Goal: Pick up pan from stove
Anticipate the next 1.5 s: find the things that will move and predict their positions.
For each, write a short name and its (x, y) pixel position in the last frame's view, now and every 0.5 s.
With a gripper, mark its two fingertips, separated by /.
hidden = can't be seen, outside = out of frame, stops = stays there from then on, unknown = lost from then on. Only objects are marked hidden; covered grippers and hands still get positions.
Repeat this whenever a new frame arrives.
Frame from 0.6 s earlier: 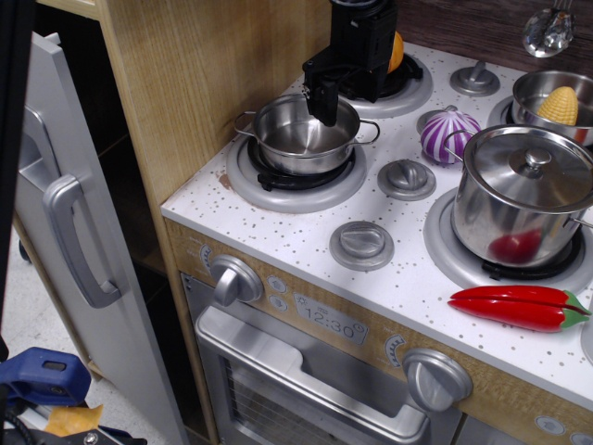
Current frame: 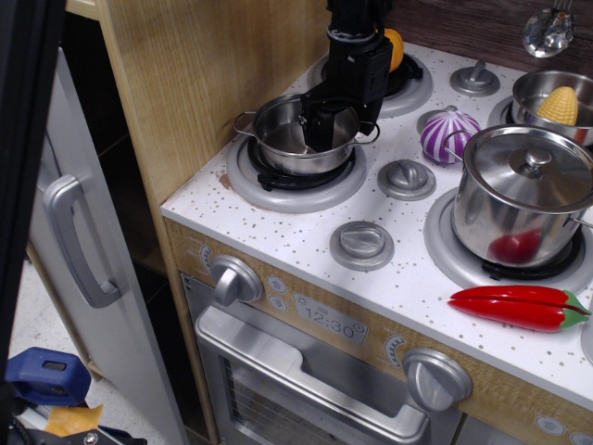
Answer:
small steel pan: (307, 135) (302, 131) (300, 106) (304, 71)
black robot gripper: (320, 150)/(365, 133) (329, 140)/(352, 130) (334, 110)/(353, 101) (343, 72)/(358, 64)

